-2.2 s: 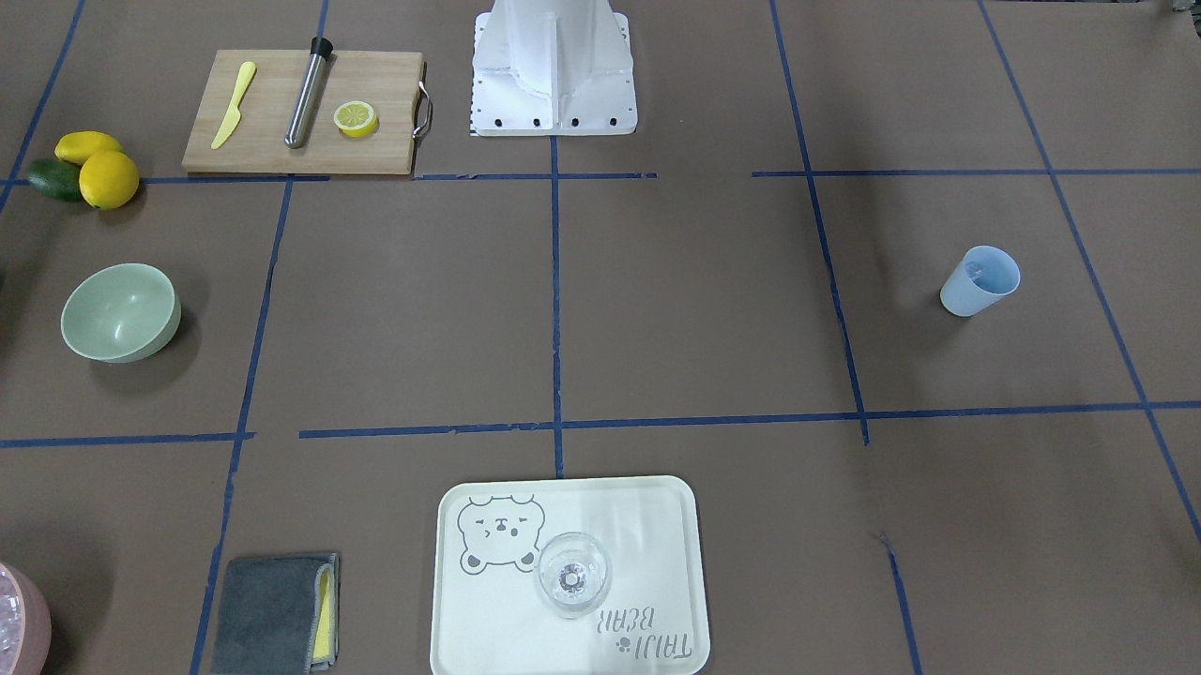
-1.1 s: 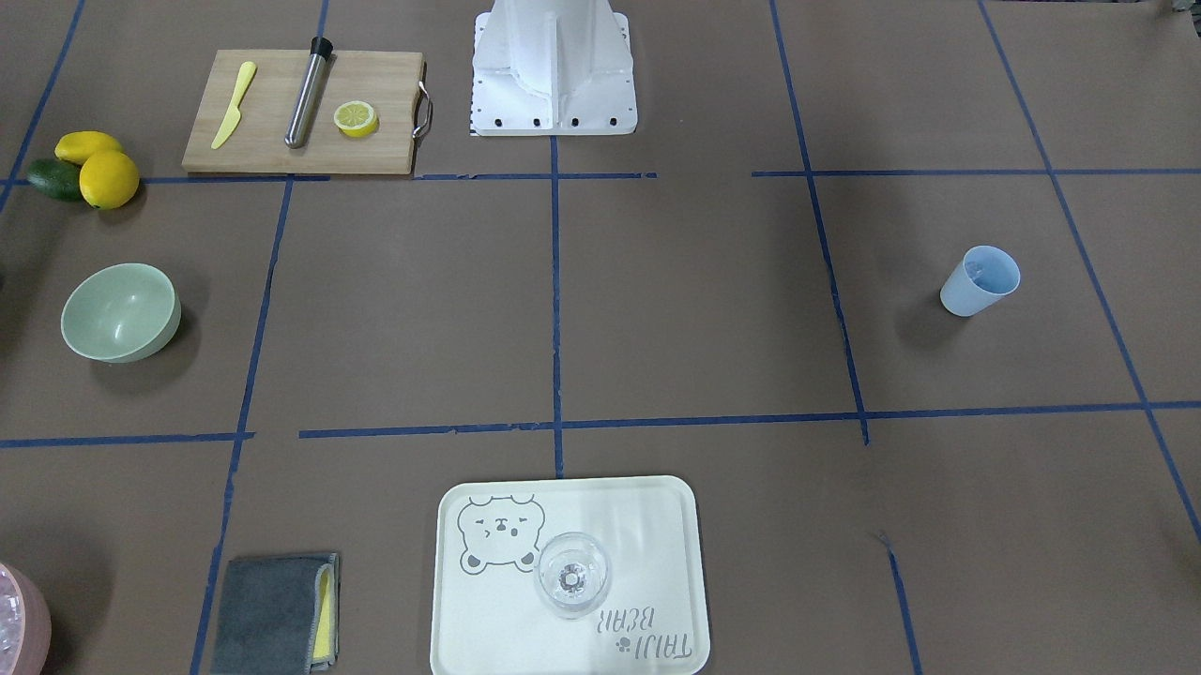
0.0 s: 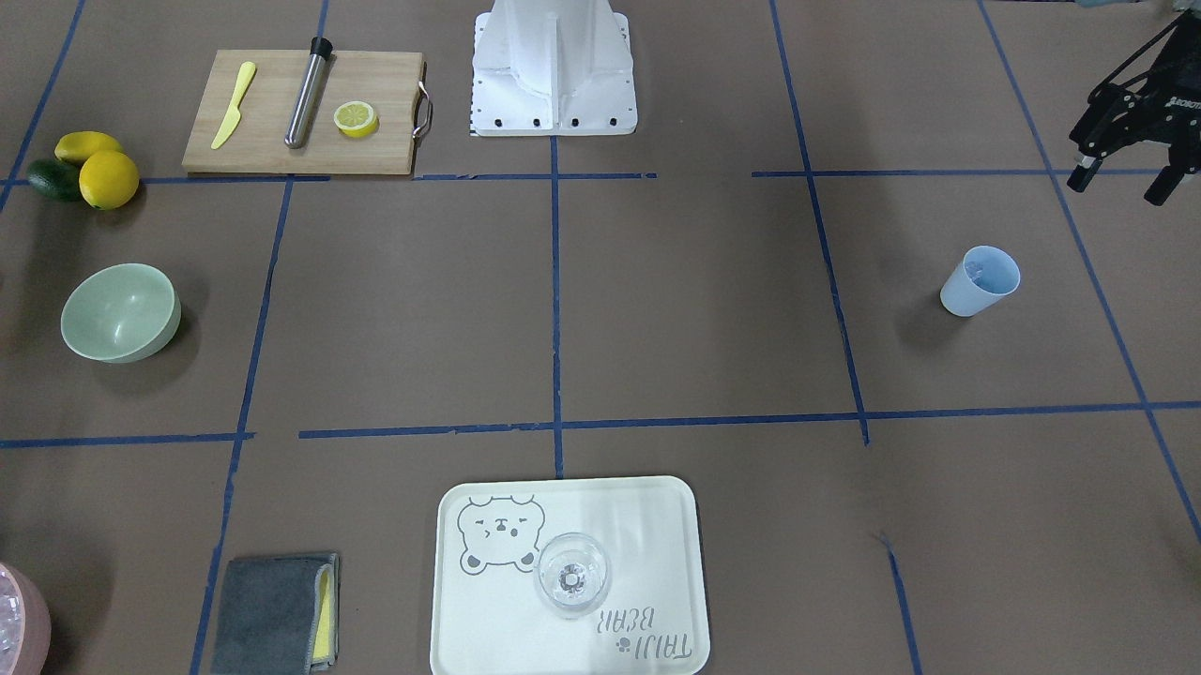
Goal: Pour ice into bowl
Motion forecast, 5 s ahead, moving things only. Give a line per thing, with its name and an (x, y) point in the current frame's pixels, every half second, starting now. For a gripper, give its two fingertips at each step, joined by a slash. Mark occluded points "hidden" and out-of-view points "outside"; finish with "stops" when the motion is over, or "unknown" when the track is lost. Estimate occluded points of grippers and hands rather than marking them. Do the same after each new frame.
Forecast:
green bowl: (120, 313) (120, 313) (126, 307) (138, 297) (233, 281) (394, 260) (555, 239) (624, 266) (690, 295) (702, 290) (708, 286)
robot's left gripper: (1149, 201)/(1077, 189) (1159, 198)/(1082, 192) (1158, 197)/(1080, 191) (1114, 203)/(1041, 196) (1070, 207)/(1001, 201) (1071, 198)/(1004, 195) (1046, 236)/(985, 236) (1030, 260)/(970, 261) (1025, 272)/(965, 275) (1021, 278)/(962, 280) (1030, 270)/(968, 271)
robot's right gripper: outside (91, 310)/(30, 313) (119, 311)/(66, 314) (106, 311)/(100, 311) (146, 293)/(143, 293) (323, 289)/(320, 289) (515, 244)/(512, 243) (617, 265)/(614, 265) (644, 296)/(640, 295) (658, 285)/(655, 285) (660, 285)/(657, 285)

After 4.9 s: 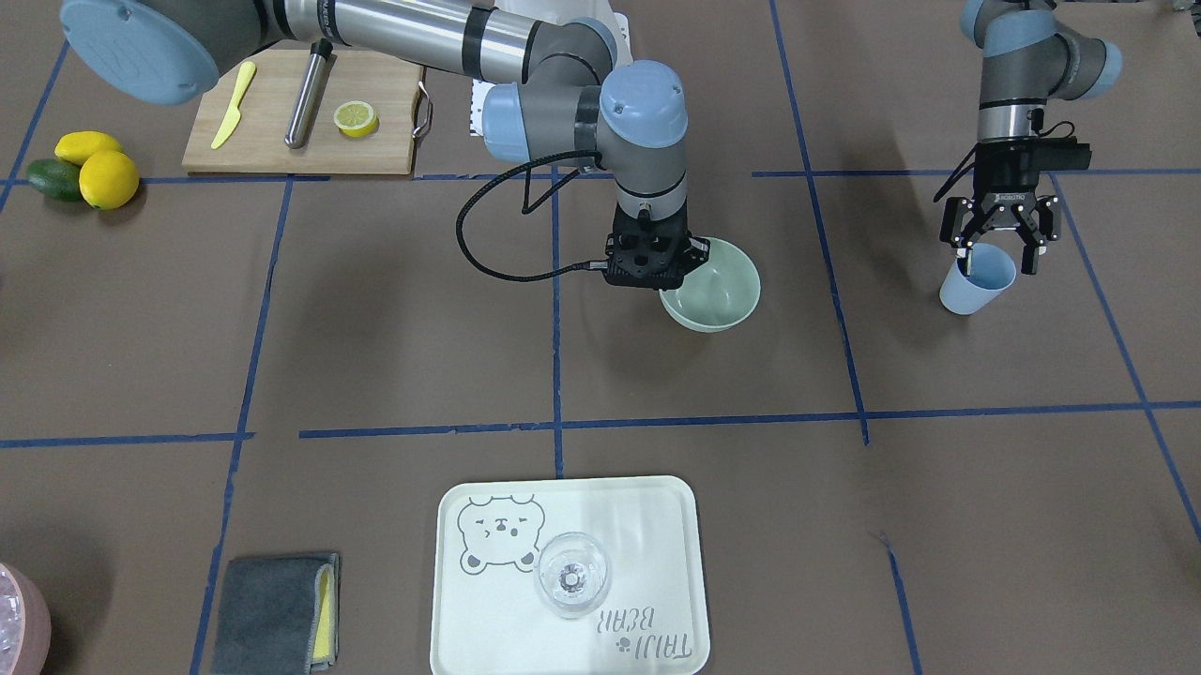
robot's left gripper: (1025, 274)/(965, 276) (1034, 262)/(970, 263) (1033, 264)/(970, 265) (1026, 267)/(963, 267) (1022, 268)/(960, 268) (1023, 267)/(960, 267) (1023, 268)/(960, 268) (1019, 269)/(957, 269) (1004, 280)/(944, 281) (1015, 290)/(954, 294) (1010, 294)/(949, 298)
robot's right gripper: (660, 285)/(657, 284) (660, 285)/(655, 284) (683, 281)/(636, 277) stops

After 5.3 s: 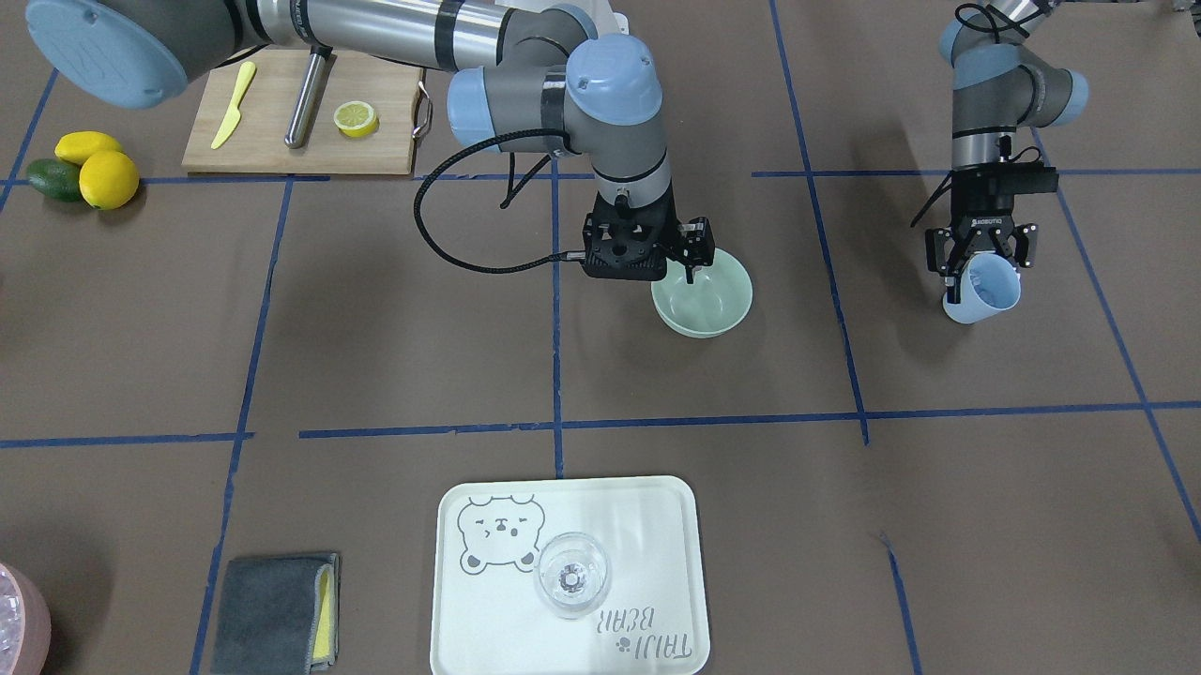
light blue cup: (981, 287) (950, 282) (918, 278) (875, 276) (833, 274) (815, 268) (809, 261) (800, 263) (792, 266) (784, 268) (783, 262)
ice cubes: (978, 291) (946, 286) (914, 281) (874, 280) (834, 278) hidden hidden hidden hidden (693, 297) (694, 301)
robot's left gripper: (1006, 297)/(950, 300) (985, 295)/(940, 295) (943, 293)/(895, 291) (870, 297)/(818, 296) (848, 295)/(798, 297) (841, 269)/(803, 282) (822, 265)/(801, 280) (803, 266)/(794, 280) (794, 275)/(799, 285) (781, 275)/(792, 284) (780, 271)/(792, 281)
robot's right gripper: (686, 277)/(621, 274) (675, 273)/(608, 271) (605, 269)/(540, 267) (557, 266)/(492, 266) (547, 266)/(482, 267) stops

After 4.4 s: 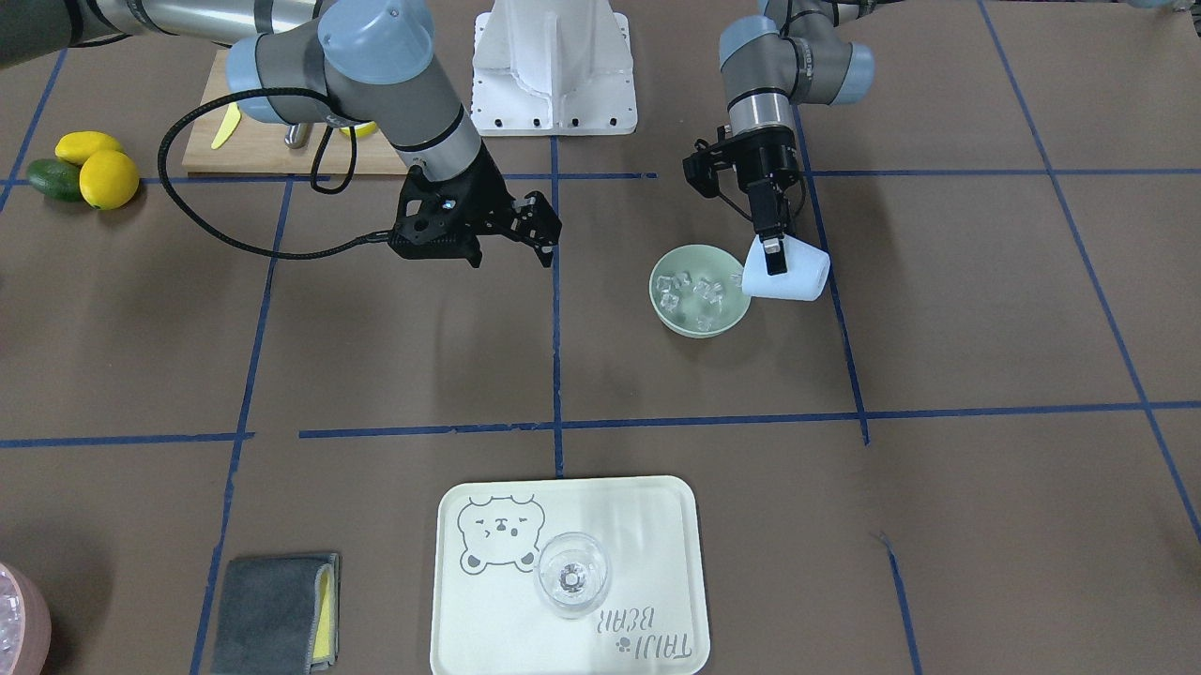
light blue cup: (784, 268) (783, 263) (779, 257) (772, 252) (766, 248) (759, 251) (753, 253) (812, 261) (872, 269) (920, 273) (963, 275)
robot's left gripper: (781, 275)/(792, 284) (780, 272)/(792, 282) (778, 257)/(785, 270) (780, 251)/(768, 266) (778, 256)/(753, 268) (769, 263)/(736, 267) (775, 272)/(732, 268) (828, 285)/(779, 282) (896, 291)/(844, 289) (961, 294)/(906, 293) (998, 292)/(943, 287)
robot's right gripper: (546, 262)/(481, 263) (545, 262)/(481, 263) (547, 259)/(482, 261) (549, 256)/(484, 258) (548, 256)/(483, 257) (547, 257)/(482, 258) (546, 258)/(481, 259) (548, 256)/(483, 258) (540, 248)/(474, 250) (499, 241)/(433, 241) (474, 252)/(409, 249)

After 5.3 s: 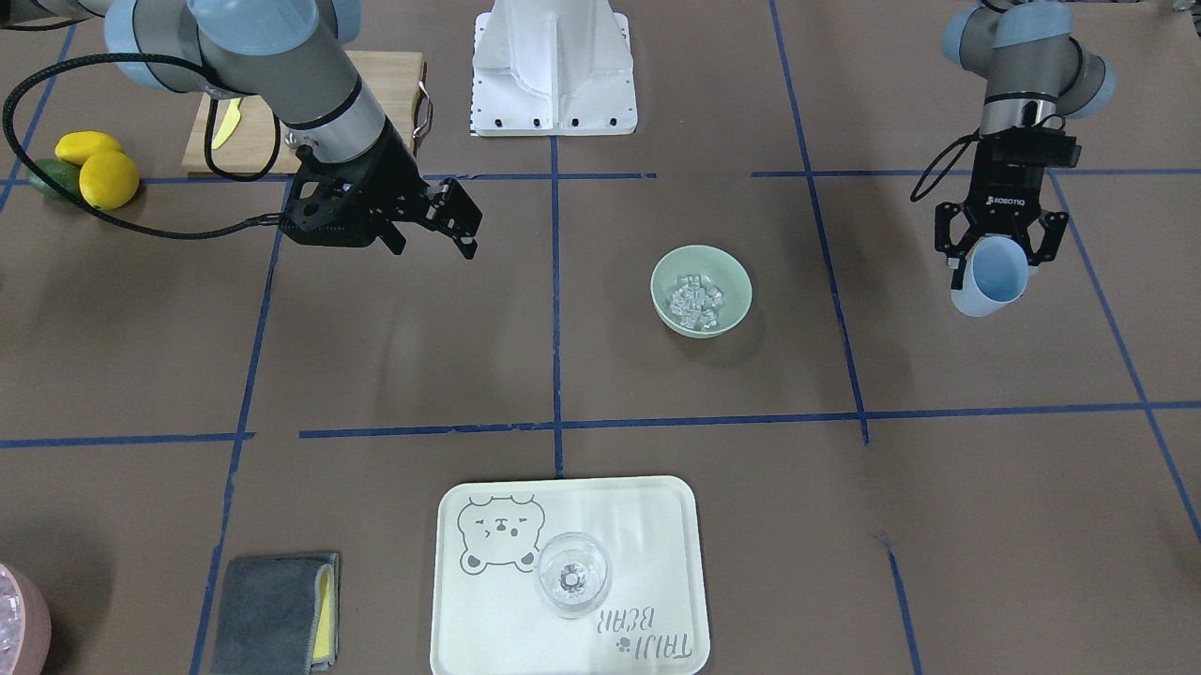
light blue cup: (989, 276) (1018, 282) (1032, 287) (1006, 287) (980, 287) stops
robot's left gripper: (1012, 295)/(959, 289) (1050, 298)/(1000, 297) (1051, 298)/(1005, 300) (1019, 298)/(975, 299) (999, 301)/(955, 301) (1003, 297)/(948, 297) (1004, 283)/(941, 281) (1014, 269)/(949, 265) (1028, 268)/(960, 263) (1065, 273)/(990, 268) (1099, 278)/(1017, 272)
robot's right gripper: (470, 253)/(404, 250) (469, 253)/(403, 250) (467, 252)/(401, 249) (465, 251)/(399, 249) (461, 253)/(396, 250) (461, 253)/(395, 250) (515, 246)/(449, 247) (571, 253)/(506, 254) (616, 261)/(550, 261) (670, 285)/(604, 285) (685, 290)/(622, 290)

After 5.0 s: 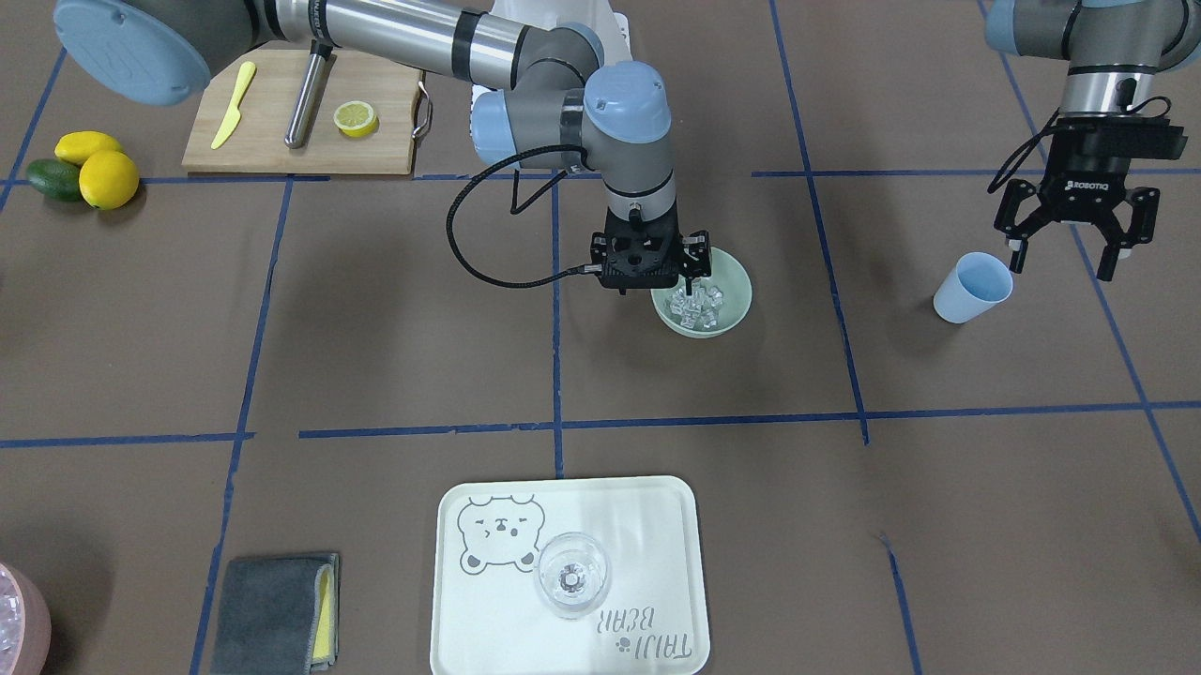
green bowl: (702, 291) (707, 284) (714, 271) (593, 266) (418, 266) (296, 281) (176, 296) (101, 307) stops
ice cubes: (694, 302) (702, 293) (711, 279) (596, 273) (431, 272) (315, 285) (200, 298) (127, 308) (117, 313) stops
robot's left gripper: (1100, 279)/(1018, 272) (1117, 303)/(1032, 295) (1137, 318)/(1049, 311) (1133, 306)/(1051, 295) outside/(1147, 280) outside outside outside outside outside outside
robot's right gripper: (685, 289)/(623, 290) (662, 289)/(647, 289) (667, 279)/(664, 280) (577, 253)/(574, 253) (372, 275)/(369, 276) (171, 306)/(167, 306) (76, 305)/(72, 306) (59, 311)/(54, 311) (34, 313)/outside outside outside

